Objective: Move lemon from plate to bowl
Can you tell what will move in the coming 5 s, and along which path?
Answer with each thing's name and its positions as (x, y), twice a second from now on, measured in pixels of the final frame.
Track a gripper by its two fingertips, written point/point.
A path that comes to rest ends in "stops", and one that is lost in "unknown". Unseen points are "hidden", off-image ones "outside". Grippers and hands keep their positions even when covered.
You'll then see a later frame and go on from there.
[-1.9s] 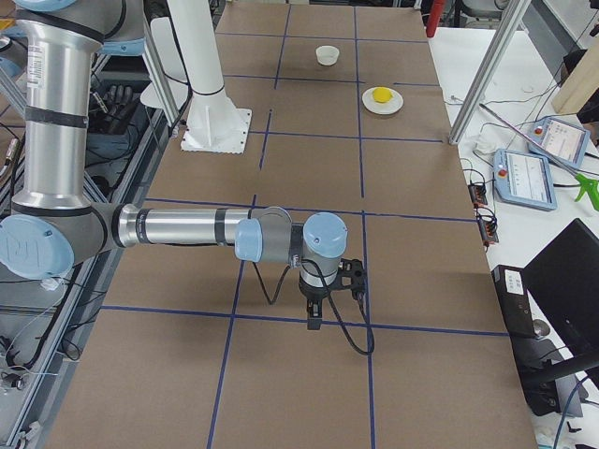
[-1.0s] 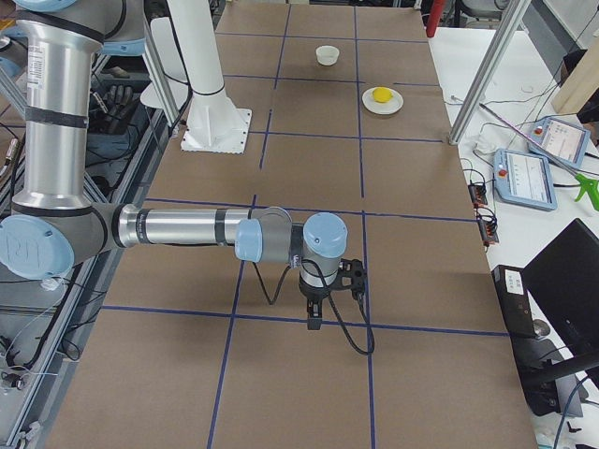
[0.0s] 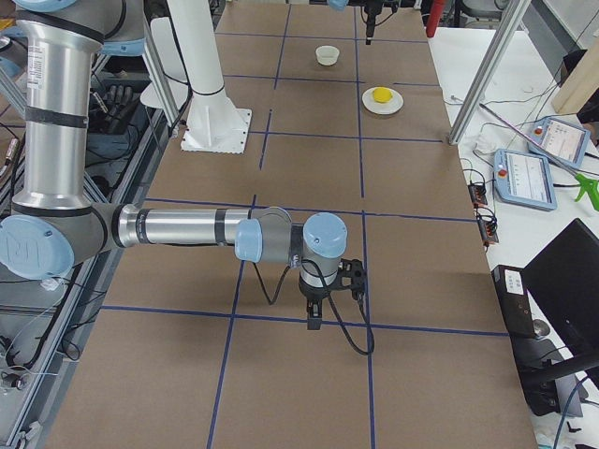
yellow lemon: (382, 94) (382, 94) (382, 94) (382, 94) (382, 94) (382, 94) (385, 90) (388, 86) (378, 73) (361, 56) (349, 46)
robot's left gripper: (367, 39)/(366, 48) (363, 63)/(363, 72) (375, 76)/(377, 85) (382, 81)/(383, 91) (383, 85)/(385, 95) (379, 91)/(381, 101) (378, 94)/(379, 104) (382, 93)/(383, 100) (379, 75)/(381, 81) (359, 57)/(360, 63) (340, 45)/(341, 52)

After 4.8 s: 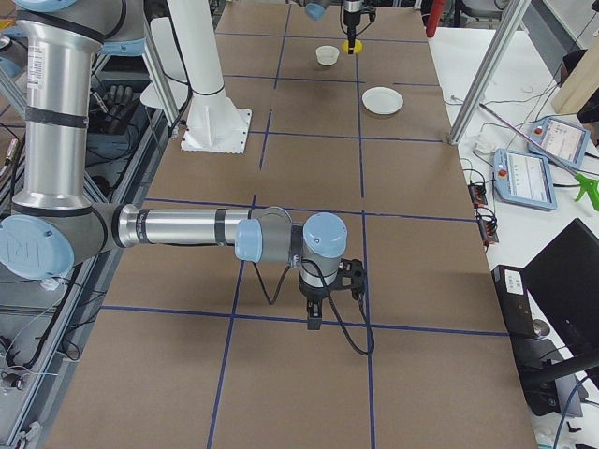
yellow lemon: (352, 47) (345, 44) (338, 42) (333, 42) (330, 46) (328, 51) stops
robot's left gripper: (348, 50)/(349, 56) (335, 43)/(335, 49) (332, 43)/(332, 50) (331, 44)/(331, 51) (329, 47)/(329, 54) (329, 44)/(329, 53) (337, 37)/(334, 47) (361, 5)/(356, 16) outside/(352, 1) outside/(335, 1) outside

